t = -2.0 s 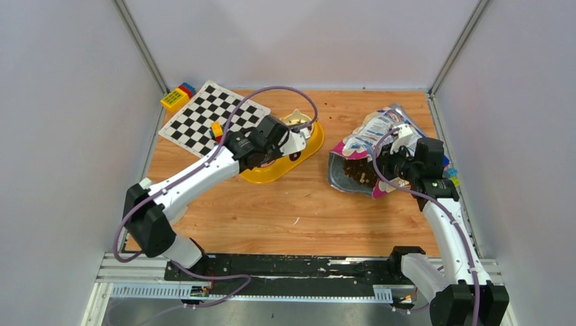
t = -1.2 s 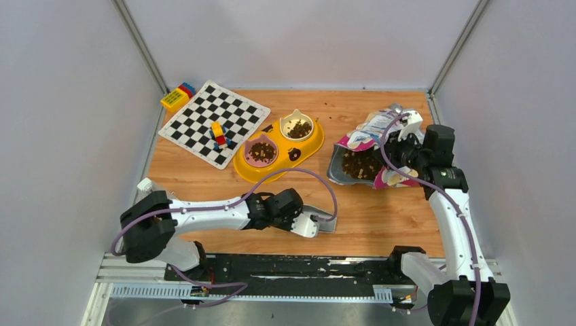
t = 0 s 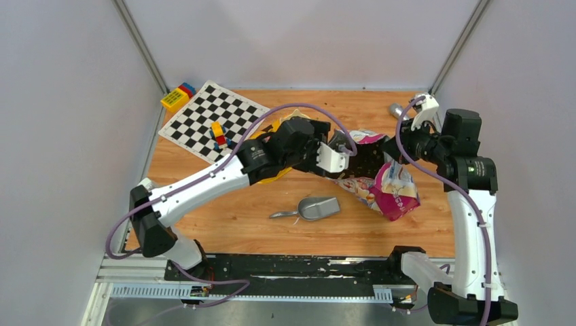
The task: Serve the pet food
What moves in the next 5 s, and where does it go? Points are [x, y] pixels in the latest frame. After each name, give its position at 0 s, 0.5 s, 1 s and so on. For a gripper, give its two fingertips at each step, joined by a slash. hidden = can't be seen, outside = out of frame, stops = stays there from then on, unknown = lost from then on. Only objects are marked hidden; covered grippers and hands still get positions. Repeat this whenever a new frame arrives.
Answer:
pink and blue pet food bag: [378, 174] [379, 174] [379, 174] [379, 174] [379, 174] [379, 174] [378, 172] [377, 170] [373, 165] stops
robot's left gripper: [313, 123]/[312, 152] [340, 115]/[330, 144] [351, 124]/[339, 150] [362, 101]/[350, 129] [360, 121]/[349, 137] [356, 129]/[355, 130] [361, 117]/[361, 117] [348, 111]/[348, 111] [336, 103]/[336, 103] stops
robot's right gripper: [382, 145]/[383, 145] [399, 143]/[400, 143] [403, 141]/[404, 141] [398, 143]/[398, 143] [395, 144]/[395, 143] [393, 145]/[394, 144] [387, 148]/[412, 135] [389, 165]/[417, 146] [387, 185]/[410, 167] [393, 165]/[412, 154] [391, 160]/[400, 154]

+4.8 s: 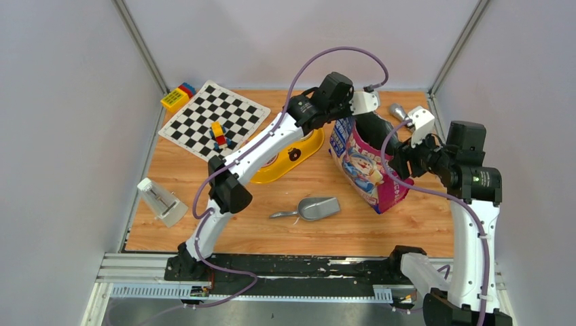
robot's left gripper: [336, 103]/[336, 103] [335, 102]/[335, 102] [337, 109]/[337, 109] [330, 116]/[330, 116] stops
robot's right gripper: [390, 162]/[404, 152] [406, 156]/[407, 156] [422, 155]/[423, 154] [419, 154]/[437, 139] [393, 156]/[405, 139] [408, 151]/[409, 150] [406, 154]/[415, 142] [412, 160]/[422, 145] [421, 156]/[422, 155] [409, 155]/[418, 139] [411, 150]/[411, 149]

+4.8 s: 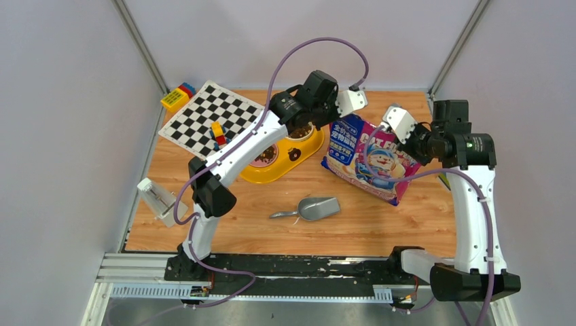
pink and blue pet food bag: [372, 159] [371, 159] [371, 158] [371, 158] [370, 156] [363, 154] [363, 153] [362, 154] [361, 157] stops
robot's left gripper: [328, 115]/[328, 115] [328, 115]/[328, 115] [328, 115]/[328, 115] [327, 114]/[327, 114] [326, 113]/[326, 113] [319, 112]/[319, 112] [316, 106]/[320, 115] [330, 77]/[332, 110] [336, 102]/[334, 129] [334, 124]/[330, 139] [335, 126]/[335, 126]
robot's right gripper: [410, 151]/[411, 149] [404, 147]/[415, 131] [395, 142]/[396, 141] [390, 143]/[400, 127] [388, 132]/[388, 131] [398, 152]/[411, 134] [411, 143]/[412, 142] [410, 144]/[411, 143] [407, 152]/[407, 151] [404, 155]/[405, 154] [403, 156]/[404, 156]

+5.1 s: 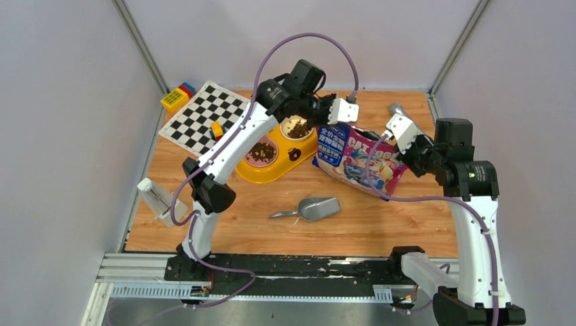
robot's left gripper: [336, 125]/[336, 125] [335, 119]/[331, 137] [332, 126]/[332, 126] [345, 112]/[341, 132] [351, 124]/[346, 141] [347, 133]/[347, 133] [353, 127]/[349, 143] [355, 139]/[355, 139] [352, 139]/[352, 139] [352, 133]/[352, 133] [352, 126]/[352, 126]
robot's right gripper: [404, 156]/[405, 156] [404, 157]/[404, 156] [403, 157]/[404, 156] [402, 158]/[403, 157] [400, 160]/[400, 159] [399, 161]/[400, 160] [397, 163]/[398, 162] [396, 164]/[397, 163] [385, 172]/[399, 156] [395, 162]/[396, 161] [396, 155]/[397, 155]

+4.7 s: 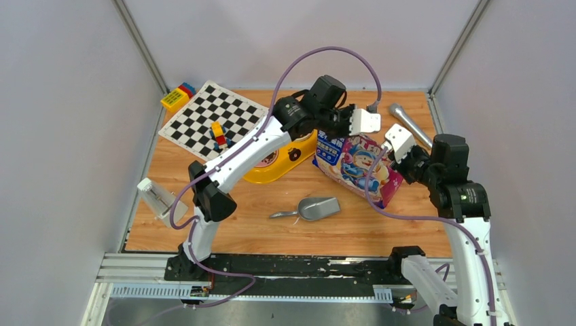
robot's left gripper: [351, 130]/[351, 130] [337, 101]/[339, 126] [332, 107]/[330, 132] [338, 128]/[338, 128] [338, 127]/[338, 127] [341, 120]/[338, 137] [360, 126]/[354, 150] [361, 143]/[361, 143] [371, 128]/[365, 153] [377, 142]/[370, 161] [376, 147]/[376, 147]
robot's right gripper: [395, 159]/[396, 158] [397, 160]/[397, 159] [396, 163]/[397, 162] [395, 164]/[397, 162] [390, 173]/[403, 159] [397, 169]/[398, 168] [396, 168]/[397, 168] [395, 169]/[396, 169] [394, 170]/[395, 170] [393, 171]/[394, 170] [387, 174]/[403, 158]

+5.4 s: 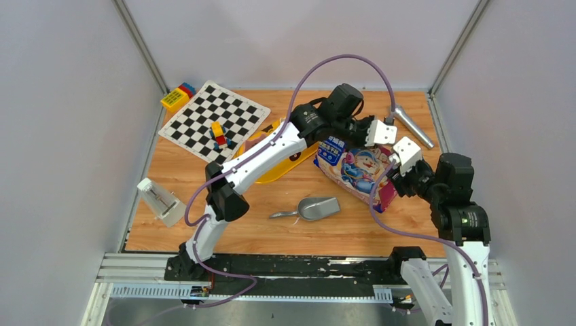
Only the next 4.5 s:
robot's left gripper: [375, 146]/[375, 146] [374, 142]/[371, 153] [383, 138]/[378, 159] [385, 151]/[385, 151] [376, 129]/[373, 153] [334, 114]/[336, 138] [308, 97]/[317, 123] [248, 112]/[262, 136] [229, 115]/[245, 138] [228, 116]/[244, 139]
robot's right gripper: [388, 174]/[399, 164] [397, 165]/[398, 165] [396, 166]/[397, 165] [391, 170]/[399, 164] [386, 162]/[393, 154] [381, 151]/[387, 144] [383, 149]/[383, 148] [379, 151]/[386, 142] [372, 147]/[379, 136] [369, 139]/[369, 138]

